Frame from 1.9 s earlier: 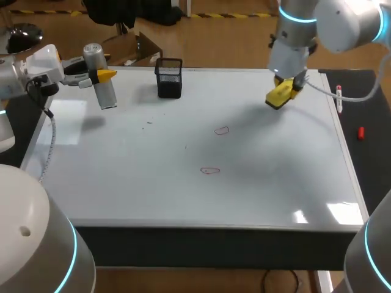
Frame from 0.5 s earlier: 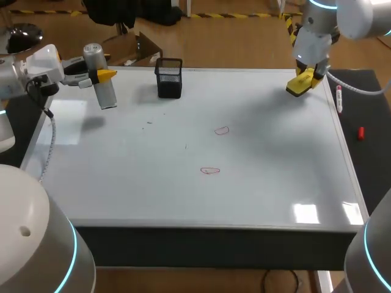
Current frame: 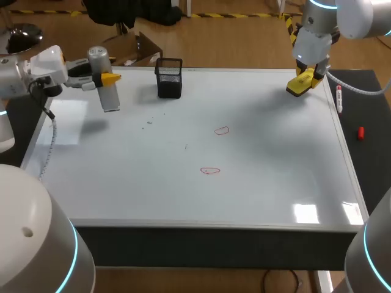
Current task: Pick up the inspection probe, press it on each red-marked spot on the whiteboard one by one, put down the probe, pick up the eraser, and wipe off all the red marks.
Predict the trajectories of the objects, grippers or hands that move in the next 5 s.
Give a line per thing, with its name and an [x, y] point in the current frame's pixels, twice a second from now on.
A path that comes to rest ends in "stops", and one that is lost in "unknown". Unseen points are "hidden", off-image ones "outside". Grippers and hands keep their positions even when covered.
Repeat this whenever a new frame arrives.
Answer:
silver cylindrical inspection probe: [104, 79] [137, 92] [179, 100] [211, 100] [223, 100] [223, 102] [223, 103] [223, 101] [211, 94] [190, 85] [151, 85]
robot's left gripper: [112, 67] [147, 80] [190, 89] [224, 91] [234, 90] [234, 93] [233, 95] [233, 95] [231, 85] [198, 75] [145, 72]

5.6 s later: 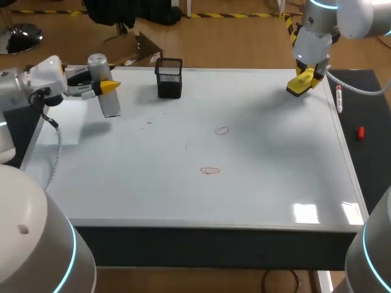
yellow whiteboard eraser: [302, 82] [295, 85] [279, 92] [238, 118] [209, 134] [207, 136] [214, 134] [223, 134] [234, 133] [239, 133] [246, 114]
robot's right gripper: [308, 81] [308, 81] [281, 89] [242, 113] [212, 127] [208, 129] [213, 130] [225, 128] [236, 129] [240, 127] [246, 109]

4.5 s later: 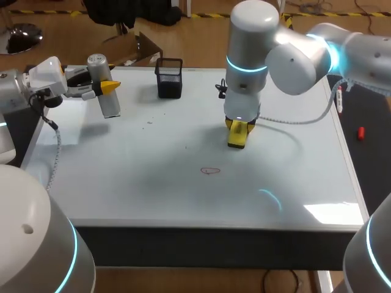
silver cylindrical inspection probe: [104, 85] [104, 85] [104, 85] [104, 85] [104, 85] [104, 85] [107, 86] [133, 100] [169, 124] [194, 139] [206, 145]
yellow whiteboard eraser: [239, 133] [246, 114] [263, 107] [283, 95] [298, 90] [300, 87] stops
robot's left gripper: [111, 74] [111, 74] [111, 74] [111, 74] [111, 74] [111, 74] [112, 72] [142, 90] [180, 112] [209, 131] [221, 139]
robot's right gripper: [240, 127] [246, 109] [265, 102] [286, 92] [302, 87] stops

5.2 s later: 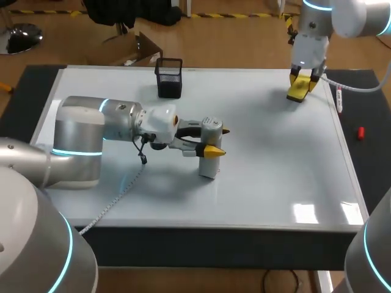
silver cylindrical inspection probe: [210, 148] [210, 148] [205, 139] [172, 119] [140, 99] [116, 89] [108, 87] stops
yellow whiteboard eraser: [300, 87] [300, 87] [300, 87] [300, 87] [300, 87] [300, 87] [300, 87] [300, 87] [283, 94] [259, 108] [232, 133]
robot's left gripper: [222, 140] [221, 140] [216, 131] [192, 113] [150, 88] [121, 76] [115, 76] stops
robot's right gripper: [303, 86] [303, 86] [303, 86] [303, 86] [303, 86] [303, 86] [303, 86] [303, 86] [292, 91] [258, 103] [233, 129]

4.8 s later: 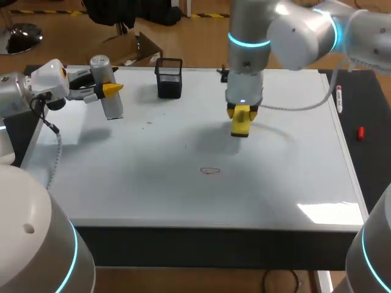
yellow whiteboard eraser: [241, 120] [219, 151] [207, 167] [206, 170] [209, 169] [216, 161] [224, 154] [234, 143] [246, 124] [250, 103] [239, 87]
robot's right gripper: [242, 117] [220, 146] [208, 161] [201, 167] [212, 162] [225, 161] [226, 159] [235, 138] [250, 120] [258, 98] [240, 84]

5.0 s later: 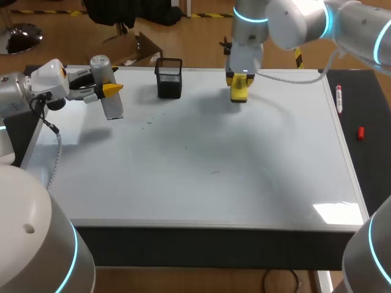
silver cylindrical inspection probe: [107, 87] [107, 87] [107, 87] [107, 87] [107, 87] [107, 87] [107, 87] [108, 86] [109, 85] [113, 79] [132, 57]
yellow whiteboard eraser: [239, 87] [221, 81] [213, 85] stops
robot's left gripper: [114, 76] [114, 76] [114, 76] [114, 76] [114, 76] [114, 76] [114, 76] [114, 76] [114, 76] [119, 68] [141, 42]
robot's right gripper: [240, 84] [222, 78] [214, 82] [215, 83] [227, 69] [243, 48] [254, 29] [266, 39] [269, 42] stops

